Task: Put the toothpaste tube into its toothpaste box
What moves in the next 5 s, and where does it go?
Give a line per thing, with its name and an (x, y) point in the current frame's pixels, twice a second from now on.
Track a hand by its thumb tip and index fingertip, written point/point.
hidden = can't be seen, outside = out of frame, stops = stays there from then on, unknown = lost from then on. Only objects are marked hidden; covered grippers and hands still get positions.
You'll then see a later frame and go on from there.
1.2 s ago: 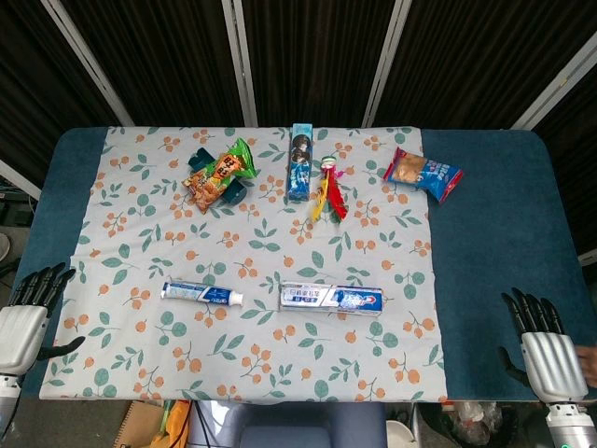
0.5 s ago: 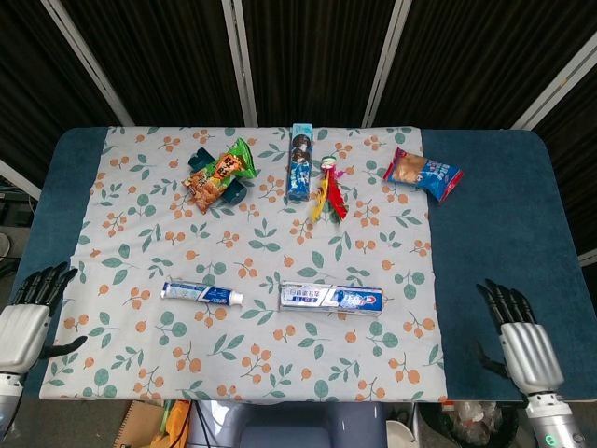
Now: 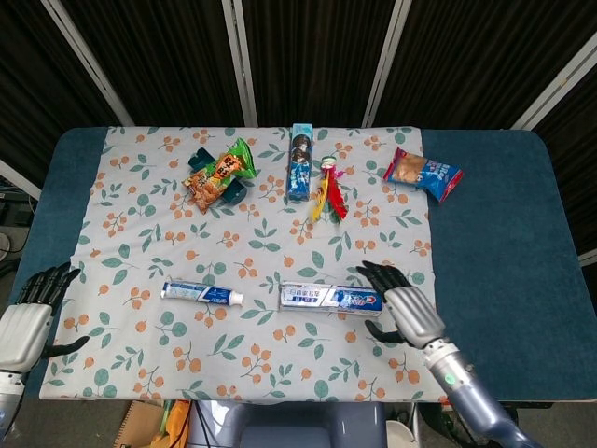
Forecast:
blue and white toothpaste box: (331, 299) (331, 299) (332, 300) (335, 301) (351, 289) (360, 284) (368, 281) (378, 276) (377, 273) (375, 276) (372, 281)
blue and white toothpaste tube: (201, 293) (201, 293) (201, 293) (201, 293) (201, 293) (202, 293) (202, 294) (220, 271) (250, 235) (275, 241) (293, 241)
left robot hand: (89, 338)/(80, 270) (90, 338)/(82, 270) (92, 338)/(84, 270) (95, 336)/(87, 269) (121, 320)/(125, 270) (151, 311)/(160, 273) (181, 306)/(193, 278) (196, 280)/(206, 261) (222, 237)/(235, 219) (242, 235)/(260, 220) (258, 234)/(279, 217)
right robot hand: (366, 321)/(356, 268) (322, 321)/(308, 274) (318, 314)/(308, 277) (321, 309)/(316, 285) (338, 298)/(334, 273) (349, 292)/(345, 267) (358, 289)/(354, 264) (367, 284)/(363, 258) (365, 282)/(360, 256) (364, 285)/(359, 258) (361, 289)/(357, 261)

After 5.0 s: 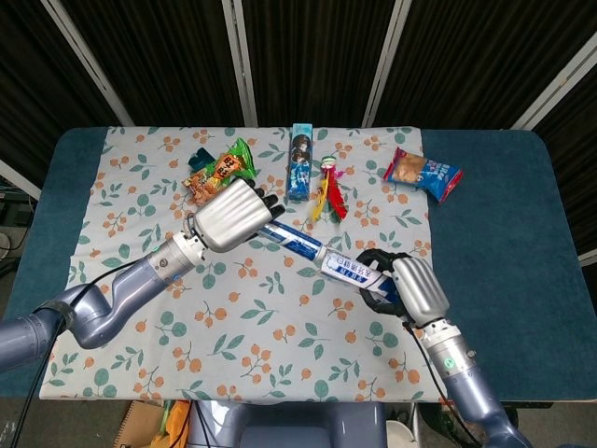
blue and white toothpaste box: (372, 281) (372, 279) (387, 274) (405, 264) (438, 248) (476, 244) (501, 248) (482, 253) (429, 292) (384, 328) (372, 332)
blue and white toothpaste tube: (293, 241) (311, 245) (340, 228) (374, 197) (426, 173) (480, 176) (519, 189) hidden hidden hidden hidden
left robot hand: (258, 234)/(279, 217) (282, 239)/(308, 220) (324, 244)/(355, 226) (361, 235)/(399, 210) (313, 207)/(348, 170) (211, 234)/(229, 191) (128, 295)/(131, 251) (133, 324)/(137, 281) (130, 321)/(133, 278) (127, 318)/(127, 273) (125, 317)/(124, 269)
right robot hand: (361, 289)/(357, 261) (361, 287)/(357, 259) (378, 273)/(381, 245) (405, 260)/(415, 231) (442, 245)/(460, 220) (481, 244)/(505, 219) (505, 253)/(532, 225) (483, 252)/(503, 230) (427, 286)/(434, 262) (378, 326)/(381, 292) (365, 332)/(369, 283)

